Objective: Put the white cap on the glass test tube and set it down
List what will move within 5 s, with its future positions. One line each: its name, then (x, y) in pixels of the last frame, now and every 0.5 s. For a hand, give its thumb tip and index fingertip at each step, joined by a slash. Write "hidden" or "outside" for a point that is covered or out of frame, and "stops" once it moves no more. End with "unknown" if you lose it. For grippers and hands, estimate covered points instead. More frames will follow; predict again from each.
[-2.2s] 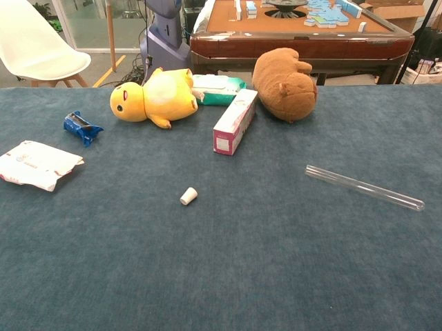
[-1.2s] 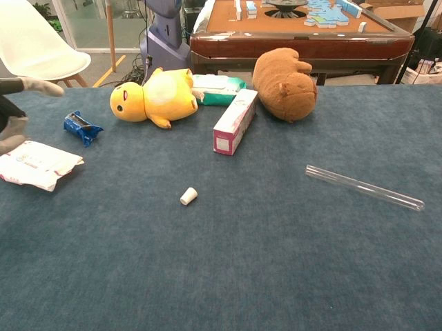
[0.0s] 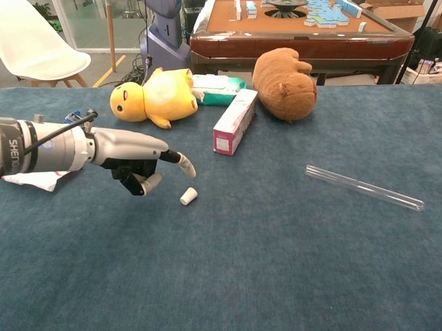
white cap: (189, 197) (189, 197) (187, 198) (182, 201) (179, 203) stops
left robot hand: (161, 176)/(194, 175) (169, 185)/(199, 186) (165, 191)/(196, 192) (154, 193)/(188, 193) (150, 192)/(185, 193) (159, 197)/(185, 187) (171, 204)/(189, 188) (176, 206)/(190, 193) (177, 207)/(187, 196) (177, 208)/(186, 198) (179, 208)/(185, 199)

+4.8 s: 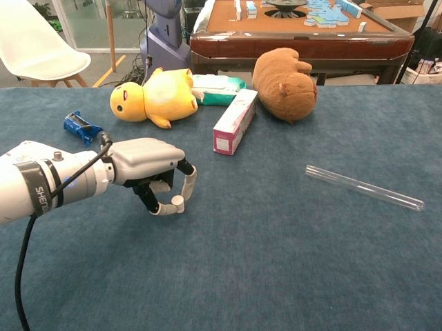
white cap: (178, 204) (180, 203) (174, 183) (134, 154) (117, 165) (122, 174) (120, 176) (120, 177) (119, 176) (106, 144) (82, 96)
glass test tube: (365, 188) (365, 188) (365, 188) (365, 188) (365, 188) (365, 188) (365, 188) (364, 187) (360, 186) (335, 166) (288, 126)
left robot hand: (178, 208)/(184, 199) (180, 208)/(186, 199) (176, 187)/(179, 177) (135, 157)/(138, 147) (118, 170)/(122, 159) (123, 178)/(127, 169) (122, 180)/(126, 170) (122, 181)/(125, 171) (120, 180)/(124, 170) (106, 147)/(110, 137) (81, 97)/(83, 88)
right robot hand: outside outside outside outside (391, 171)/(382, 146) (370, 184)/(364, 161) (355, 188)/(352, 174) (348, 188)/(347, 178) (344, 188)/(343, 178) (324, 166)/(324, 157) (283, 131)/(281, 120)

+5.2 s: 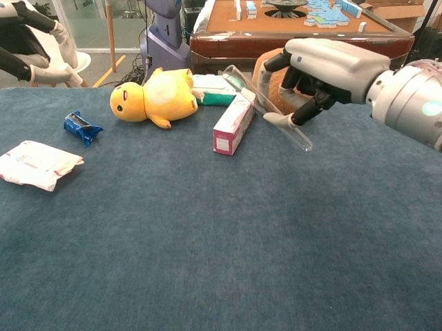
white cap: (72, 75) (72, 65) (81, 49) (103, 58) (114, 66) (117, 68) (118, 68) (121, 66) (120, 66) (117, 68) (132, 90)
glass test tube: (268, 108) (226, 114) (192, 117) (170, 120) (165, 121) (164, 123) (162, 123) (160, 123) (158, 120) (158, 121) (180, 129)
left robot hand: (70, 76)/(72, 67) (70, 65)/(73, 56) (80, 48)/(83, 41) (102, 57)/(106, 50) (114, 66)/(117, 59) (119, 68)/(122, 61) (122, 67)/(124, 60) (122, 64)/(124, 58) (122, 64)/(124, 59) (122, 69)/(127, 65) (113, 74)/(126, 60)
right robot hand: (265, 117)/(262, 104) (224, 124)/(222, 110) (187, 124)/(189, 112) (165, 125)/(168, 114) (159, 126)/(163, 115) (157, 128)/(160, 117) (155, 127)/(158, 117) (153, 126)/(156, 117) (151, 123)/(154, 114) (150, 122)/(154, 112) (172, 131)/(174, 121)

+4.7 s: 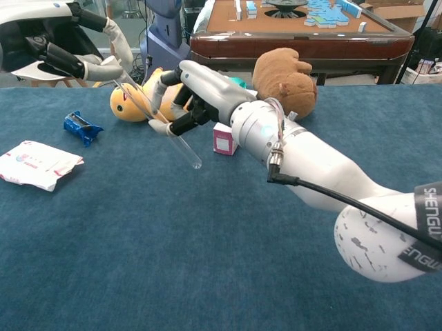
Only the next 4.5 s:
white cap: (115, 69) (143, 104) (166, 145) (177, 179) (180, 188) (180, 183) stops
glass test tube: (159, 122) (194, 134) (222, 151) (232, 172) (232, 182) stops
left robot hand: (122, 71)/(128, 68) (106, 76)/(124, 56) (95, 83)/(118, 53) (91, 92)/(113, 61) (89, 96)/(111, 66) (90, 99)/(113, 68) (46, 88)/(64, 60) outside outside outside
right robot hand: (150, 122)/(154, 112) (187, 137)/(188, 127) (215, 157)/(213, 146) (223, 179)/(221, 169) (224, 189)/(222, 179) (225, 194)/(213, 169) (275, 119)/(267, 94) outside outside outside

